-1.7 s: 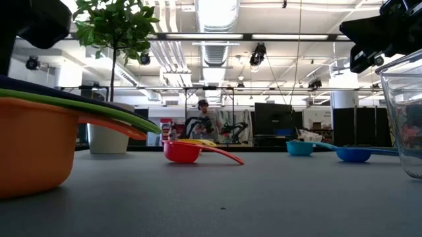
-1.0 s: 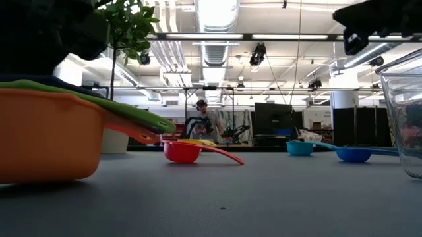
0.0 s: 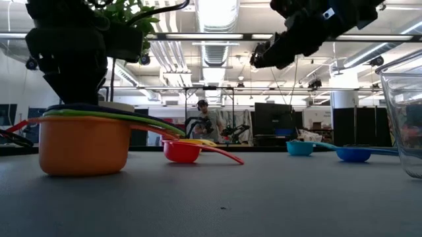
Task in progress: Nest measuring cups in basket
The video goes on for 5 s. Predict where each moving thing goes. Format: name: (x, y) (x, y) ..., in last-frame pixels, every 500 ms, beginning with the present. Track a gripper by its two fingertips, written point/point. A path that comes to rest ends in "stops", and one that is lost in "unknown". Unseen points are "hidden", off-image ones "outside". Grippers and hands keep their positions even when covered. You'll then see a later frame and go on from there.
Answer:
orange measuring cup: (88, 144) (88, 144) (88, 144) (88, 144) (87, 144) (87, 144) (107, 140) (132, 124) (122, 131) (118, 137) (113, 143)
green measuring cup: (96, 130) (96, 130) (96, 130) (96, 130) (93, 129) (94, 126) (114, 122) (140, 105) (132, 113) (128, 120) (122, 125)
dark purple measuring cup: (96, 122) (96, 122) (96, 122) (96, 122) (95, 121) (96, 117) (114, 113) (139, 96) (131, 103) (126, 110) (119, 114)
robot's left gripper: (94, 135)/(94, 136) (90, 110)/(93, 106) (84, 73)/(74, 57) (73, 91)/(38, 90) (63, 130)/(30, 140) (65, 138)/(63, 138) (81, 136)/(79, 136) (114, 115)/(113, 115) (111, 115)/(102, 113) (115, 116)/(97, 113) (117, 114)/(87, 107)
robot's right gripper: (265, 45)/(257, 52) (263, 33)/(254, 42) (262, 32)/(252, 40) (261, 31)/(253, 41) (259, 27)/(251, 37) (258, 25)/(250, 35) (254, 23)/(242, 35) (234, 45)/(219, 55) (217, 44)/(205, 54) (235, 47)/(224, 55) (238, 54)/(227, 61)

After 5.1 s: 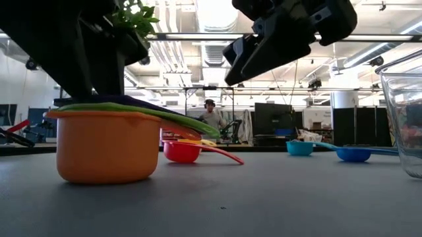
orange measuring cup: (112, 144) (112, 144) (112, 144) (101, 136) (92, 138) (85, 142) (79, 144) (79, 141) (72, 144) (67, 144) (66, 139)
green measuring cup: (121, 126) (121, 126) (121, 126) (112, 117) (103, 117) (95, 120) (88, 121) (88, 118) (80, 121) (75, 123) (71, 123)
dark purple measuring cup: (117, 115) (117, 115) (117, 115) (110, 106) (101, 106) (92, 107) (84, 108) (84, 105) (77, 108) (73, 111) (71, 115)
robot's left gripper: (116, 110)/(87, 101) (104, 87)/(84, 81) (118, 46)/(108, 30) (128, 39)/(120, 24) (127, 57)/(119, 42) (121, 56)/(110, 37) (115, 65)/(104, 47) (115, 65)/(105, 47) (111, 63)/(101, 43) stops
robot's right gripper: (241, 55)/(227, 63) (222, 20)/(194, 49) (182, 59)/(159, 82) (160, 100)/(140, 113) (163, 97)/(142, 108) (155, 89)/(133, 99) (146, 79)/(125, 90) (156, 82)/(126, 94) (139, 124)/(114, 126) (133, 108)/(117, 111) (132, 112)/(124, 114)

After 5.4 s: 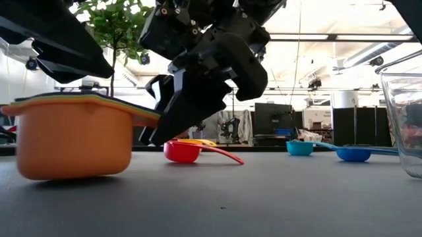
orange measuring cup: (78, 138) (114, 108) (171, 96) (224, 104) (234, 130) (236, 138) (238, 142) stops
green measuring cup: (83, 123) (117, 97) (174, 88) (225, 100) (236, 127) (237, 134) (239, 139) stops
dark purple measuring cup: (83, 116) (117, 91) (174, 85) (225, 98) (236, 125) (237, 132) (239, 137) stops
robot's left gripper: (109, 70)/(99, 53) (115, 62)/(105, 47) (121, 1)/outside (134, 24)/(129, 14) (132, 32)/(129, 24) (157, 8)/(156, 2) (160, 15)/(160, 9) (161, 36)/(162, 32) (165, 39)/(166, 37) (161, 36)/(162, 34) (162, 37)/(162, 35)
robot's right gripper: (145, 114)/(137, 116) (157, 85)/(150, 88) (205, 85)/(201, 86) (248, 105)/(249, 105) (253, 132)/(253, 132) (255, 149)/(255, 148) (257, 127)/(257, 128) (228, 98)/(233, 102) (198, 125)/(207, 127) (197, 147)/(209, 146) (199, 145)/(205, 145)

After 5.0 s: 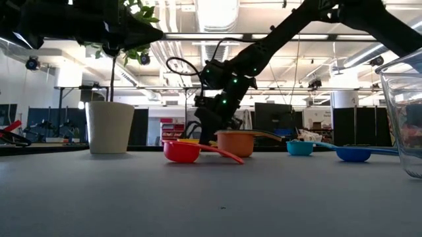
yellow measuring cup: (193, 145) (199, 122) (214, 113) (236, 113) (242, 118) (240, 126) (240, 129) (239, 133) stops
teal measuring cup: (303, 148) (303, 148) (303, 148) (303, 148) (303, 148) (303, 148) (303, 148) (303, 148) (303, 148) (301, 147) (284, 133)
robot's right gripper: (199, 145)/(205, 145) (203, 134)/(206, 134) (240, 99)/(241, 100) (263, 103)/(264, 106) (260, 116)/(260, 118) (258, 125)/(258, 128) (266, 112)/(268, 114) (303, 136)/(311, 134) (311, 150)/(322, 146) (310, 154)/(317, 154) (299, 142)/(303, 142)

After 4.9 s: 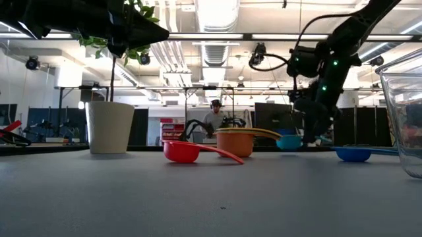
teal measuring cup: (292, 142) (251, 98) (235, 108) (232, 117) (236, 131) stops
robot's right gripper: (305, 148)/(309, 147) (266, 105)/(269, 106) (249, 103)/(249, 106) (253, 126)/(252, 127) (253, 122)/(254, 124) (235, 101)/(233, 108) (217, 132)/(219, 134) (204, 135)/(209, 139) (202, 150)/(207, 151) (196, 143)/(200, 145) (193, 149)/(199, 151)

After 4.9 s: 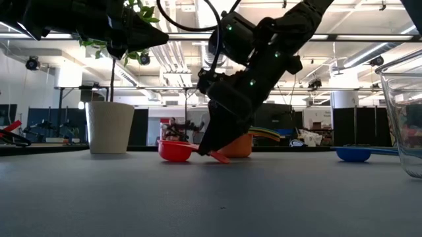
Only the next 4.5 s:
red measuring cup: (183, 151) (179, 147) (198, 126) (219, 112) (239, 121) (239, 124) (238, 130) stops
robot's right gripper: (194, 144)/(200, 146) (195, 142)/(198, 143) (204, 115)/(206, 117) (238, 105)/(239, 106) (258, 120)/(257, 121) (258, 121)/(256, 123) (261, 117)/(260, 120) (292, 103)/(290, 108) (334, 99)/(329, 105) (370, 124)/(366, 128)

